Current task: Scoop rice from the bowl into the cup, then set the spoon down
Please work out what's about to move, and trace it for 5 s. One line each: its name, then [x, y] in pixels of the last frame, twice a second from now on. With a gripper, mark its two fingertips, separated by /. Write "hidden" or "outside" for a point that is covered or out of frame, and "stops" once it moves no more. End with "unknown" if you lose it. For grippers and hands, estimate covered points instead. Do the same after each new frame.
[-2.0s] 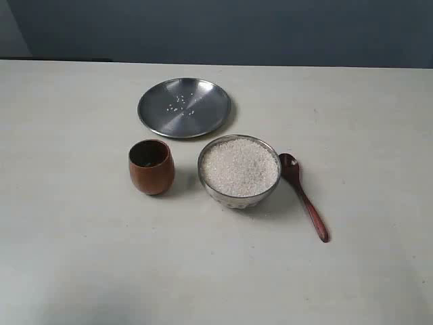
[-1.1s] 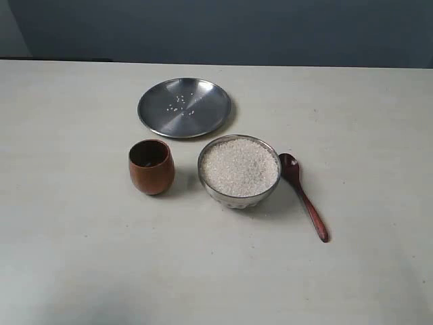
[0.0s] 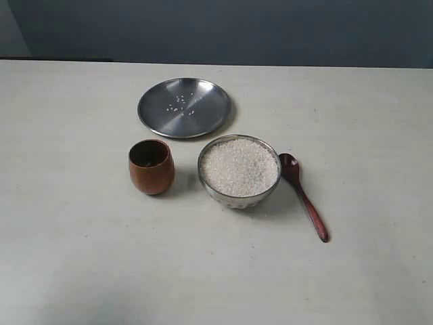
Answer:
robot's right gripper: outside outside outside [402, 70]/[403, 70] [402, 70]/[402, 70] [400, 70]/[400, 70] [404, 84]/[404, 84] [353, 168]/[353, 168] [341, 187]/[341, 187] [338, 191]/[338, 191] [312, 209]/[318, 207]

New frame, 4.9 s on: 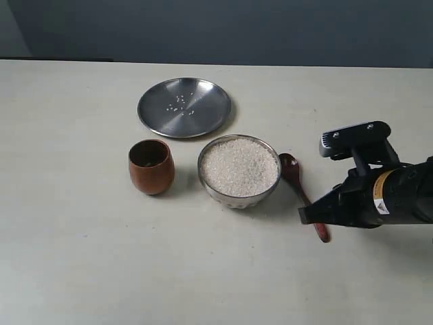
dark red wooden spoon: [303, 193] [303, 193] [303, 193] [303, 193] [303, 193] [303, 193] [303, 193] [306, 188] [323, 154] hidden hidden
robot's right gripper: [329, 207]/[330, 206] [310, 222]/[310, 222] [302, 214]/[302, 214] [314, 200]/[314, 200] [312, 198]/[312, 198] [324, 212]/[325, 212] [312, 229]/[332, 223] [309, 231]/[319, 229] [336, 184]/[347, 181] [345, 159]/[352, 146] [329, 163]/[330, 149]

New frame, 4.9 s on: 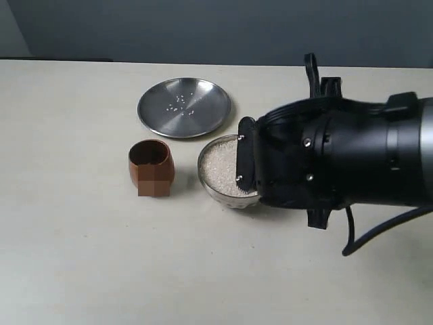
dark red wooden spoon: hidden hidden hidden hidden hidden hidden hidden [223, 151] [189, 145] [178, 147] [175, 145]
robot's right gripper: [331, 162]/[332, 148] [324, 172]/[324, 159] [307, 193]/[311, 180] [298, 201]/[304, 189] [295, 205]/[302, 194] [283, 204]/[292, 194] [273, 210]/[283, 201] [249, 204]/[261, 197] [199, 188]/[212, 181] [203, 188]/[213, 179] [204, 178]/[212, 168]

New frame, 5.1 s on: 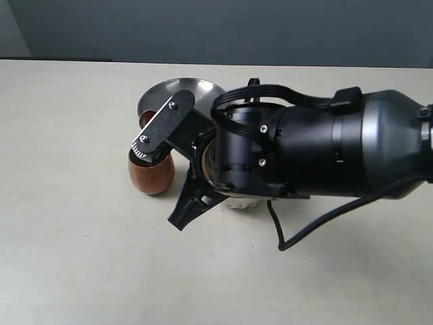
dark red wooden spoon: [174, 145] [178, 153] [179, 154] [179, 156] [179, 157] [181, 148] [199, 79] [191, 46] [183, 71] [182, 94] [182, 102]
robot's right gripper: [204, 179]/[212, 168] [213, 183]/[219, 172] [218, 176]/[223, 165] [224, 175]/[228, 162] [224, 173]/[227, 160] [227, 166]/[229, 153] [228, 131]/[236, 122] [204, 75]/[213, 72] [184, 108]/[193, 107] [186, 121]/[194, 120] [181, 117]/[196, 115]

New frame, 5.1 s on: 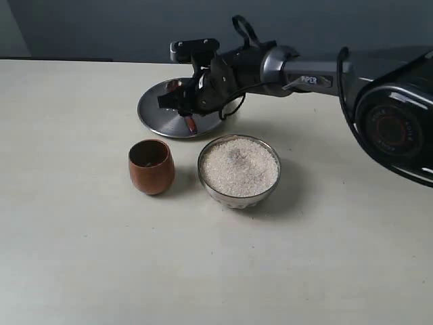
robot's right gripper: [177, 109]/[198, 106] [221, 86]/[221, 86] [270, 74]/[271, 74] [320, 99]/[320, 99] [371, 164]/[371, 164] [388, 180]/[388, 180] [365, 157]/[366, 157] outside outside stops

